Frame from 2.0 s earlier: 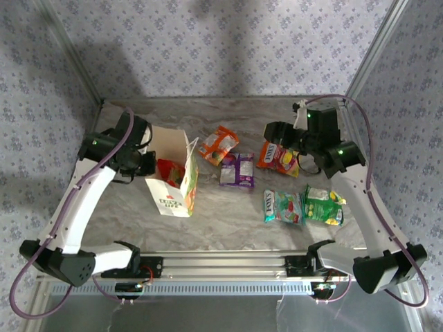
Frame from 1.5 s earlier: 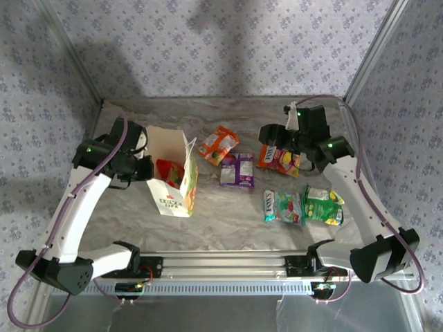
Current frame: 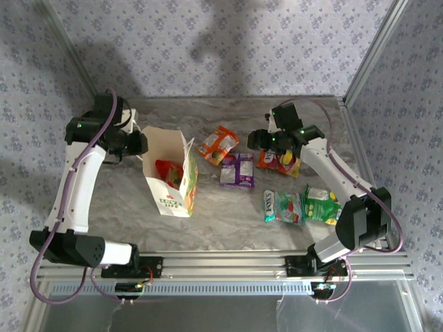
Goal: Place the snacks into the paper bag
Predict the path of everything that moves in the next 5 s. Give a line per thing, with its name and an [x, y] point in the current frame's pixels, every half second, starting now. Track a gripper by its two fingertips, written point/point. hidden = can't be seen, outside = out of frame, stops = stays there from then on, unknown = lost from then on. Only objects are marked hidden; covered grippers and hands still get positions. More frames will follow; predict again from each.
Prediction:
robot's left gripper: [136, 148]/[144, 147] [141, 146]/[141, 146] [141, 147]/[141, 147] [140, 148]/[140, 148] [139, 149]/[139, 149] [139, 149]/[139, 149] [138, 150]/[139, 150] [138, 151]/[138, 151] [137, 155]/[137, 155] stops
robot's right gripper: [250, 143]/[264, 146] [250, 137]/[263, 140] [245, 133]/[258, 137] [242, 130]/[255, 133] [236, 133]/[248, 137] [228, 136]/[241, 139] [224, 139]/[238, 142] [225, 139]/[233, 142] [227, 141]/[229, 141] [228, 141]/[228, 141] [227, 134]/[227, 134]

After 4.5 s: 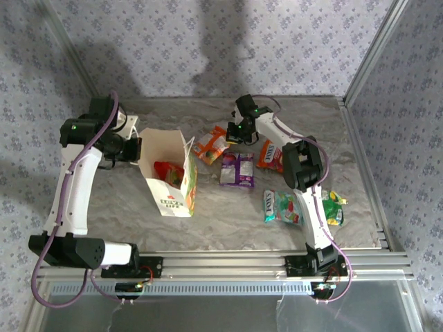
white printed paper bag: [169, 173] [168, 173] [168, 173] [166, 175] [163, 176] [160, 179] stops
orange snack packet: [213, 145] [217, 139] [222, 134] [227, 128] [232, 123] [234, 117] [219, 108] [204, 100] [180, 111] [162, 126] [159, 138]
red snack packet: [170, 176] [169, 176] [169, 176] [167, 178] [163, 180] [160, 183] stops
robot's left gripper: [137, 155]/[137, 155] [138, 155]/[138, 155] [139, 155]/[139, 155] [137, 155]/[138, 155] [136, 156]/[136, 156] [136, 156]/[137, 156] [135, 156]/[136, 156] [132, 162]/[136, 162] [130, 163]/[134, 163] stops
robot's right gripper: [228, 141]/[228, 141] [227, 134]/[227, 134] [229, 124]/[229, 124] [231, 119]/[232, 119] [237, 119]/[238, 119] [241, 115]/[242, 115] [232, 111]/[232, 111] [210, 89]/[211, 89] [181, 96]/[182, 96] [164, 120]/[164, 119] [157, 133]/[158, 133]

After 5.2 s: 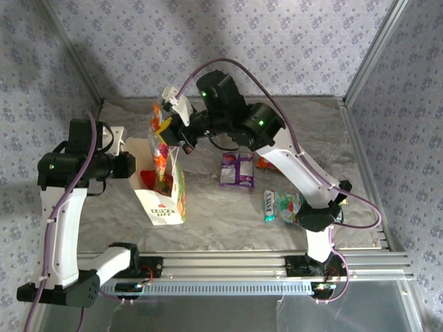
orange snack packet: [159, 142] [161, 149] [163, 156] [163, 161] [164, 165] [165, 167] [170, 174] stops
robot's left gripper: [128, 165]/[133, 165] [128, 166]/[133, 166] [128, 166]/[133, 166] [129, 165]/[134, 165] [129, 166]/[135, 166] [130, 167]/[135, 166] [129, 165]/[137, 165] [129, 165]/[137, 165] [124, 164]/[134, 164] [121, 163]/[131, 162] [124, 155]/[127, 155]
robot's right gripper: [157, 135]/[157, 135] [158, 141]/[158, 141] [160, 145]/[161, 145] [163, 149]/[163, 148] [167, 157]/[167, 156] [168, 156]/[168, 155] [169, 157]/[173, 150] [175, 151]/[183, 138] [188, 144]/[200, 133] [190, 149]/[201, 143] [191, 144]/[191, 144]

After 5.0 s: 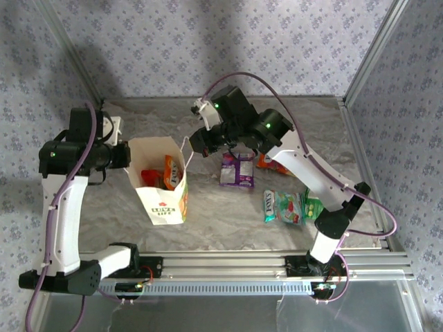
white printed paper bag: [159, 181] [164, 175] [170, 166] [177, 162] stops
orange snack packet: [172, 175] [176, 171] [181, 162] [188, 159] [189, 160] stops
red snack packet: [157, 183] [160, 178] [166, 169] [173, 166] stops
robot's left gripper: [124, 155]/[127, 155] [129, 144]/[129, 144] [137, 131]/[137, 131] [142, 131]/[142, 131] [140, 133]/[142, 133] [142, 130]/[144, 130] [143, 130]/[147, 130] [129, 135]/[142, 135] [137, 146]/[152, 147] [142, 150]/[155, 150] [149, 151]/[153, 151]
robot's right gripper: [191, 144]/[191, 144] [196, 130]/[196, 130] [198, 124]/[199, 124] [203, 121]/[203, 121] [207, 127]/[207, 127] [215, 133]/[215, 133] [215, 134]/[217, 134] [214, 134]/[224, 130] [241, 122]/[256, 118] [261, 124]/[277, 124] [264, 130]/[279, 130]

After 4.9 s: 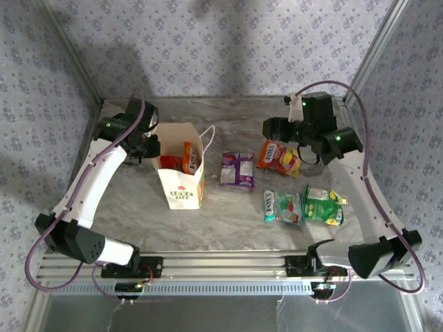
green snack packet: [324, 205] [324, 205] [324, 205] [324, 205] [324, 205] [323, 205] [322, 204] [318, 199] [316, 198] [312, 196] [310, 189]
robot's left gripper: [147, 151]/[153, 151] [155, 150]/[155, 150] [156, 150]/[156, 150] [158, 151]/[158, 151] stops
robot's right gripper: [265, 127]/[280, 127] [267, 144]/[281, 145] [281, 160]/[297, 166] [308, 170]/[324, 186] [320, 186]/[332, 210] [324, 197]/[333, 222] [321, 199]/[330, 223] [317, 194]/[325, 217] [314, 194]/[323, 215] [313, 193]/[319, 205] [317, 184]/[321, 192]

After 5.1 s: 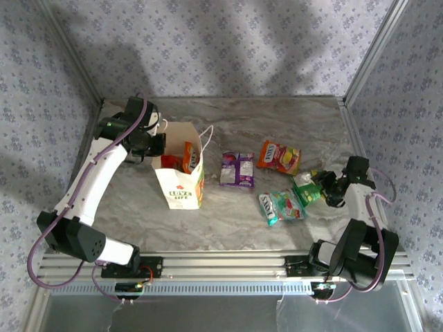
green snack packet: [309, 188] [310, 188] [310, 187] [310, 186] [308, 185] [307, 183] [306, 181] [299, 169] [289, 151] [280, 135] [273, 120]
robot's left gripper: [160, 150]/[160, 150] [160, 150]/[160, 150] [160, 150]/[160, 150] [160, 150]/[160, 150] [159, 150]/[160, 150] [159, 150]/[160, 150] [159, 149]/[159, 149] [159, 150]/[160, 150] [157, 150]/[159, 150] [150, 146]/[158, 145] [140, 143]/[148, 142]
robot's right gripper: [314, 181]/[322, 194] [305, 189]/[316, 207] [305, 189]/[315, 206] [305, 182]/[314, 198] [304, 183]/[309, 191] [308, 186]/[311, 190] [309, 187]/[312, 190] [306, 176]/[309, 179] [295, 159]/[299, 161] [287, 145]/[291, 146] [280, 130]/[284, 131]

